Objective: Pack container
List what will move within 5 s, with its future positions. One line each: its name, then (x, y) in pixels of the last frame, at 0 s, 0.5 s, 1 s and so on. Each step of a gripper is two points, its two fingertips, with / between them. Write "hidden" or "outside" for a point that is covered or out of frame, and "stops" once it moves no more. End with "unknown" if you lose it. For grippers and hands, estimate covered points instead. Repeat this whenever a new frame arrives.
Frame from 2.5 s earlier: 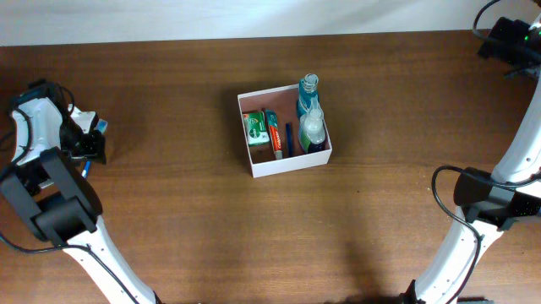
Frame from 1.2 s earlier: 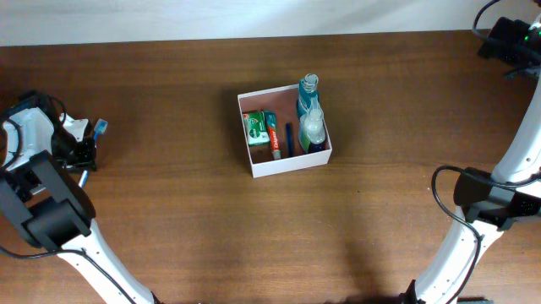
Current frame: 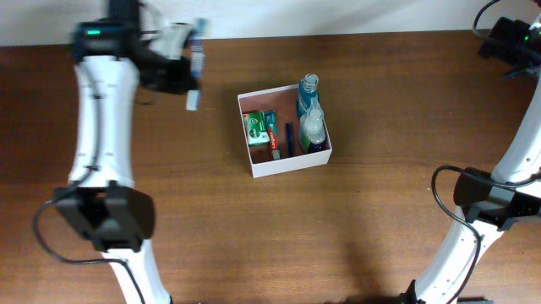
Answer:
blue and white toothbrush: (196, 64) (279, 92) (289, 99) (280, 107) (276, 113) (276, 121) (275, 127) (278, 129) (285, 130) stops
robot's left gripper: (206, 87)/(207, 87) (286, 116)/(287, 116) (285, 118)/(286, 119) (273, 124)/(274, 124) (270, 130)/(271, 130) (271, 137)/(272, 137) (269, 138)/(276, 140) (269, 120)/(291, 127) (253, 76)/(290, 87) (214, 69)/(264, 81) (166, 128)/(221, 127)

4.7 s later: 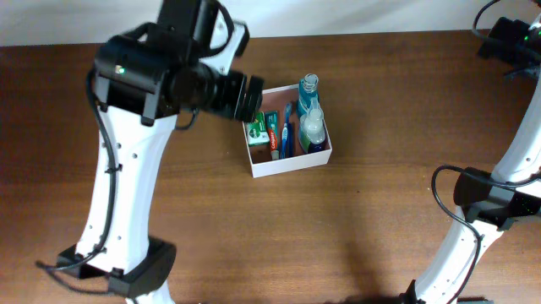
robot's left gripper: (210, 94)/(258, 105) (157, 129)/(213, 126) (156, 127)/(212, 136) (124, 170)/(179, 170) (125, 218)/(174, 213) (129, 221)/(176, 216) (130, 212)/(175, 205) (139, 209)/(182, 207) (147, 208)/(190, 208) stops

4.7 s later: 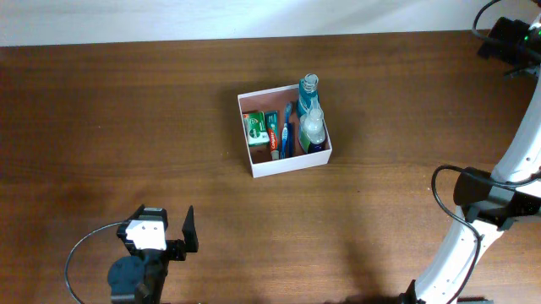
robot's right gripper: (485, 54)/(532, 76) (485, 54)/(532, 76) (485, 54)/(532, 76) (485, 55)/(534, 75) (511, 58)/outside (489, 63)/outside (435, 107)/(496, 110) (410, 159)/(463, 160) (403, 174)/(454, 174) (395, 178)/(443, 178) (391, 183)/(437, 183)

